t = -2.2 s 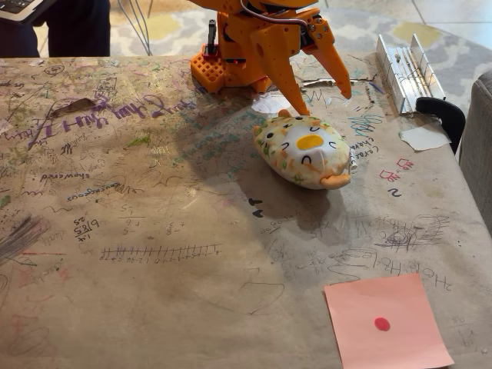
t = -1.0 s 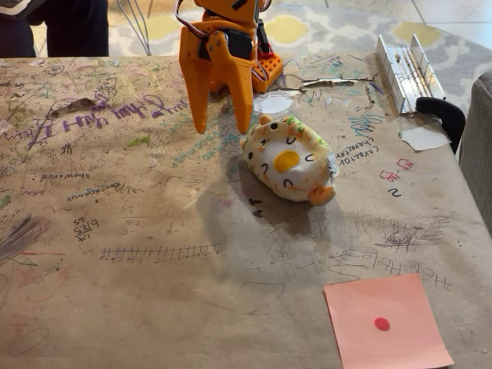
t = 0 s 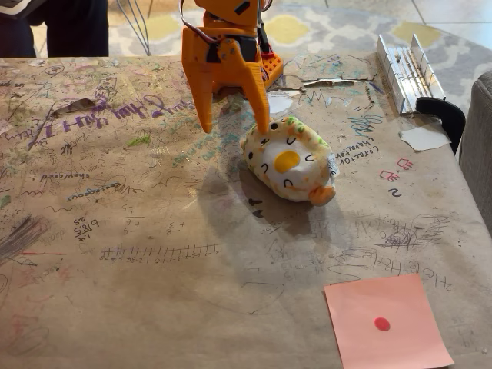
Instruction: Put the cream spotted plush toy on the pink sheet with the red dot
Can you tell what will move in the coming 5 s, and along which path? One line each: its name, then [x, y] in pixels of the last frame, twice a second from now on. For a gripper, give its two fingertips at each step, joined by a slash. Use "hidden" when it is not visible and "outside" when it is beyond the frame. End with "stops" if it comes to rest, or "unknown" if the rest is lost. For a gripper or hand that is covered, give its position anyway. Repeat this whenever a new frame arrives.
cream spotted plush toy: [289, 159] [289, 159] [290, 158] [290, 158] [290, 158] [289, 159] [286, 164] [274, 160] [246, 105] hidden hidden
orange robot gripper: [208, 132]/[264, 133] [216, 133]/[249, 133] [225, 135]/[234, 132] [268, 62]/[274, 56] [279, 118]/[340, 138] [261, 133]/[342, 145] [259, 149]/[334, 161] [258, 153]/[298, 159] [251, 101]/[263, 106] outside outside

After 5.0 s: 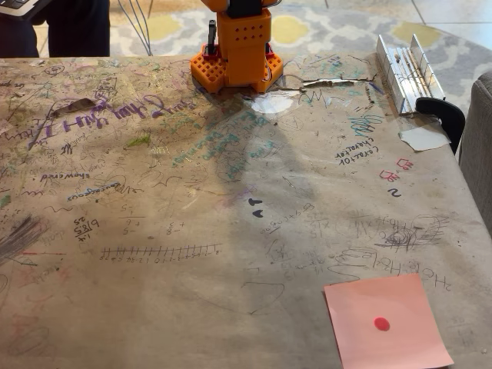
cream spotted plush toy: hidden hidden [253, 258] [253, 258] [247, 248] [258, 149] [290, 23] hidden [355, 120] [378, 288] [378, 288]
orange robot gripper: outside outside [244, 151]/[311, 157] [232, 202]/[286, 234] [226, 235]/[260, 267] [249, 144]/[259, 156] [281, 17]/[291, 21] outside outside [235, 171]/[277, 173] [237, 151]/[264, 153]

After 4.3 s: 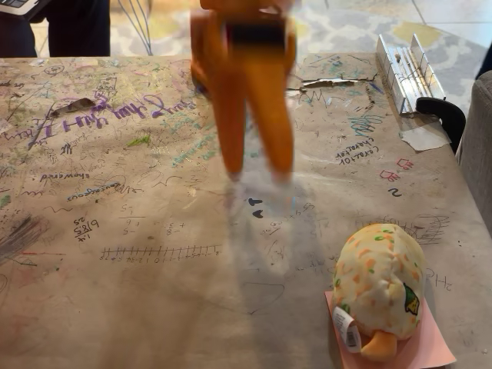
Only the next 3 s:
orange robot gripper: [234, 178]/[283, 181] [237, 159]/[269, 161] [239, 139]/[255, 141] [241, 120]/[241, 121] [306, 104]/[341, 81] [344, 83]/[359, 54] [345, 80]/[357, 51]

